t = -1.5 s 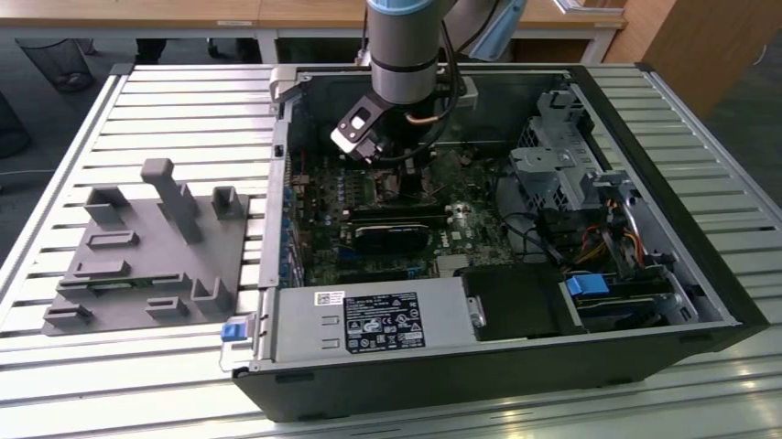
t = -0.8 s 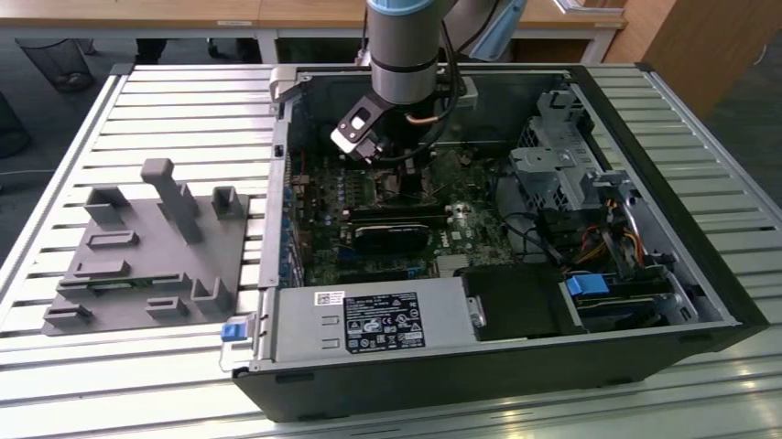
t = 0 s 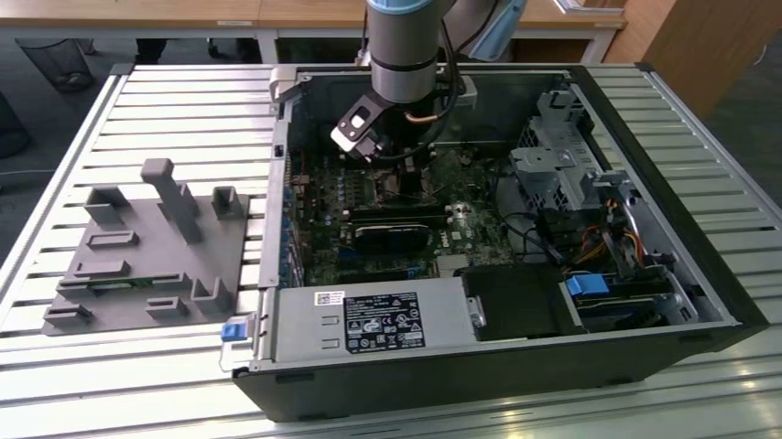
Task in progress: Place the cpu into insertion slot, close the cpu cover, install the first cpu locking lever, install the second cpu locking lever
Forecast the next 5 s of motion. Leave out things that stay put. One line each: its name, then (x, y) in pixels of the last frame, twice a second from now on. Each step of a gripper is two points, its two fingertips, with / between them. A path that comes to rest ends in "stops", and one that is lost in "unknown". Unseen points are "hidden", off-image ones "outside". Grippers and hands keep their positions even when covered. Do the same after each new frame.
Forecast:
gripper: (407, 207)/(402, 183) (407, 207)/(402, 182) (407, 205)/(402, 181) (407, 203)/(403, 178) (407, 203)/(403, 182) (406, 198)/(404, 186) (405, 192)/(405, 191) stops

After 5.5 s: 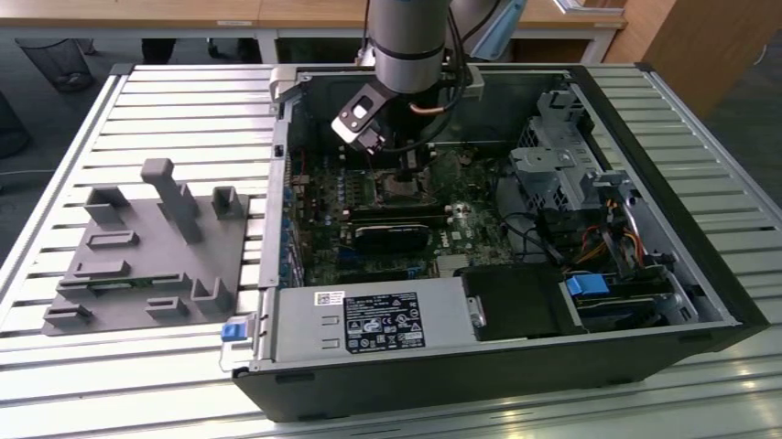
gripper: (405, 189)/(405, 189) (405, 189)/(405, 188) (405, 188)/(405, 187) (406, 185)/(406, 185) (406, 183)/(406, 182) (407, 177)/(406, 177) (407, 168)/(407, 168) stops

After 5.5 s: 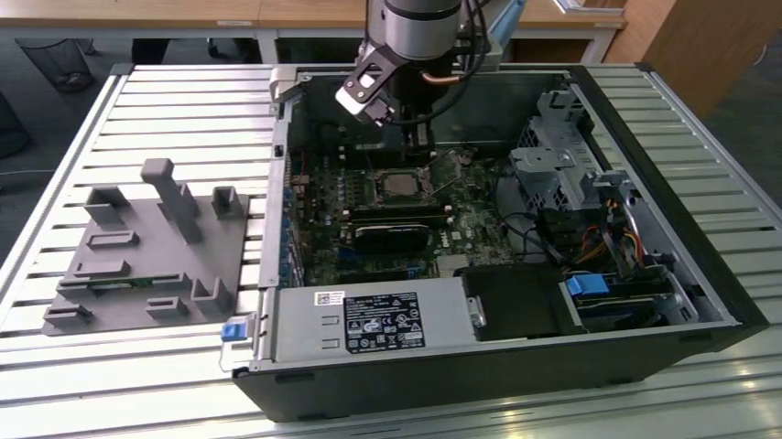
gripper: (412, 172)/(412, 171) (414, 172)/(413, 171) (415, 172)/(415, 171) (418, 171)/(418, 171) (423, 171)/(423, 171) (428, 171)/(428, 170) (428, 168)/(428, 168) (434, 168)/(434, 168) (436, 168)/(436, 167) stops

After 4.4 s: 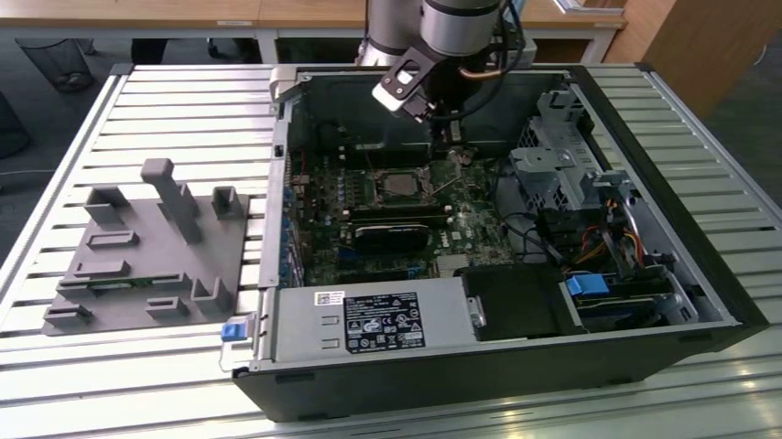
gripper: (438, 168)/(438, 167) (441, 168)/(441, 168) (446, 168)/(446, 168) (451, 168)/(451, 167) (455, 167)/(455, 167) (458, 166)/(458, 166) (460, 166)/(460, 166) stops

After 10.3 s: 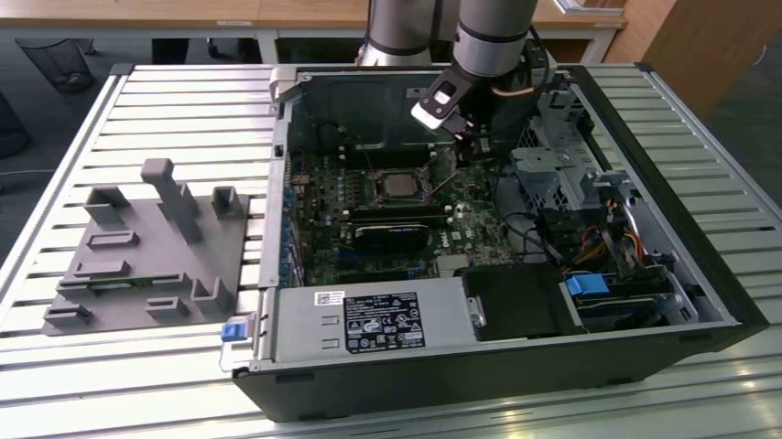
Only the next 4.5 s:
gripper: (460, 174)/(460, 174) (460, 174)/(460, 174) (459, 174)/(459, 174) (458, 174)/(458, 174) (457, 174)/(457, 174) (455, 175)/(455, 174) (452, 175)/(452, 175) (450, 175)/(450, 175) (447, 176)/(447, 176) (443, 176)/(443, 176)

